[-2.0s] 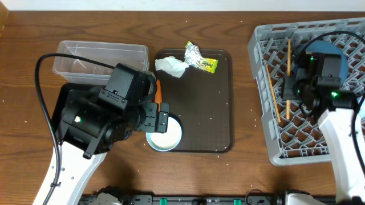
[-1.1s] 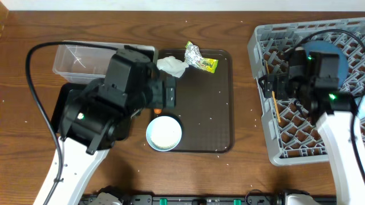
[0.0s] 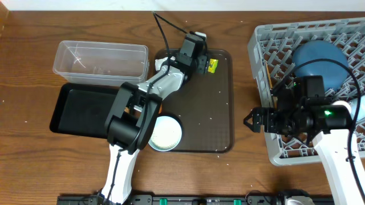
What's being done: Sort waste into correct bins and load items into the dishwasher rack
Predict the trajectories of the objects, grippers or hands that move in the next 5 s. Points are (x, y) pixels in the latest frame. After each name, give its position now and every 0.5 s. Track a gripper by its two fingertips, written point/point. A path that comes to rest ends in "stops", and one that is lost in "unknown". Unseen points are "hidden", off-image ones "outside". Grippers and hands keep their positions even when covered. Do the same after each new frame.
yellow foil wrapper: (200, 59) (199, 63) (198, 68) (198, 71) (198, 69) (200, 68) (200, 68) (200, 67) (200, 72) stops
robot's left gripper: (190, 55)/(206, 58) (196, 62)/(197, 63) (195, 59)/(196, 59) (187, 56)/(199, 60) (186, 74)/(198, 78) (190, 75)/(201, 79) (192, 67)/(203, 71) (196, 73)/(198, 74) (195, 73)/(195, 73) (187, 52)/(202, 59) (185, 57)/(200, 55)
robot's right gripper: (245, 121)/(270, 124) (243, 127)/(267, 131) stops

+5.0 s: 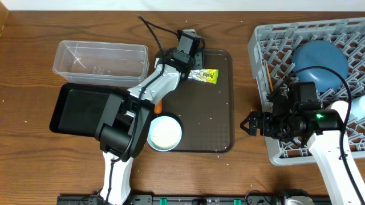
yellow foil wrapper: (200, 75) (202, 76) (184, 76) (166, 75) (125, 65) (132, 55) hidden (125, 67) hidden hidden hidden
robot's left gripper: (185, 57)/(200, 55) (184, 63)/(195, 61) (190, 62)/(191, 62) (174, 49)/(174, 49) (110, 45)/(110, 45) (113, 45)/(119, 30) (155, 38)/(174, 37) (166, 53)/(185, 57) (175, 60)/(178, 61) (171, 56)/(172, 56) (128, 51)/(136, 51)

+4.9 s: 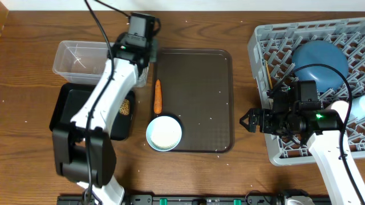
orange carrot: (158, 97) (158, 97) (158, 97) hidden hidden hidden hidden hidden (107, 120) (98, 126) (98, 126)
robot's left gripper: (135, 47)/(136, 47) (117, 67)/(138, 68) (127, 94)/(148, 94) (149, 102)/(168, 103) (156, 106)/(170, 106) (159, 107)/(166, 107) (150, 98)/(158, 97) (111, 116)/(116, 110) (105, 127)/(121, 110) (147, 129)/(168, 125) (171, 135)/(187, 138)
robot's right gripper: (241, 120)/(265, 124) (241, 121)/(265, 124) (241, 121)/(265, 125) (241, 122)/(265, 126) (241, 123)/(265, 127) (241, 123)/(265, 127) (241, 123)/(265, 127) (241, 122)/(265, 126) (241, 122)/(265, 126) (242, 117)/(266, 121) (270, 98)/(294, 111)

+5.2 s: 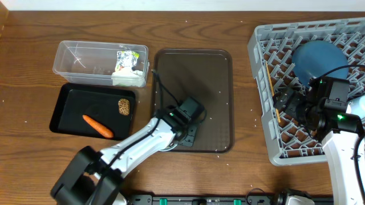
small light blue bowl: (164, 133) (165, 129) (164, 127) hidden (117, 105) (111, 105) (105, 104) (106, 105) (108, 107) (109, 108) (147, 105)
white rice: (164, 135) hidden hidden hidden (114, 112) (109, 117) (106, 118) stops
robot's left gripper: (177, 137)/(188, 139) (181, 135)/(182, 135) (179, 135)/(180, 135) (172, 121)/(173, 121) (133, 101)/(134, 101) (114, 100)/(114, 100) (105, 100)/(105, 100) (106, 102)/(106, 102) (108, 104)/(108, 104) (111, 105)/(111, 105) (159, 113)/(159, 113)
robot's right gripper: (275, 97)/(298, 112) (275, 101)/(298, 116) (274, 102)/(298, 118) (274, 103)/(298, 118) (274, 103)/(298, 118) (274, 103)/(298, 118) (274, 103)/(298, 118) (274, 103)/(297, 119) (274, 104)/(297, 119) (274, 104)/(297, 119) (265, 103)/(289, 114)

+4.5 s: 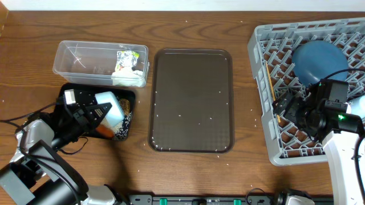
small light blue bowl: (109, 108) (147, 105) (185, 102) (225, 63) (261, 62) (278, 65) (278, 66) (275, 67) (272, 69) stops
robot's left gripper: (111, 105)/(111, 105) (159, 113)/(159, 113) (195, 116)/(195, 117) (236, 61)/(237, 62) (269, 62)/(269, 62) (285, 59)/(285, 59) (280, 58)/(281, 58) (275, 66)/(280, 56) (265, 71)/(274, 57) (242, 63)/(253, 49) (152, 78)/(182, 75)
robot's right gripper: (274, 104)/(297, 119) (265, 103)/(289, 114) (252, 103)/(275, 109) (278, 104)/(298, 120) (284, 119)/(304, 140) (284, 121)/(304, 143) (284, 122)/(304, 144) (284, 123)/(304, 144) (284, 123)/(304, 144) (284, 122)/(304, 144) (278, 107)/(298, 118)

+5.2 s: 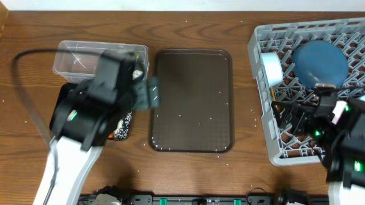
robot's left gripper: (116, 92)/(151, 89) (86, 109)/(125, 105) (86, 109)/(125, 105) (86, 109)/(125, 105) (86, 109)/(125, 105) (86, 109)/(125, 105) (86, 109)/(125, 105) (86, 109)/(125, 105) (86, 109)/(125, 105) (80, 97)/(118, 91) (90, 116)/(124, 114)
robot's right gripper: (273, 103)/(299, 103) (276, 112)/(309, 102) (275, 114)/(307, 107) (259, 128)/(292, 109) (247, 136)/(275, 119) (247, 129)/(276, 113) stops

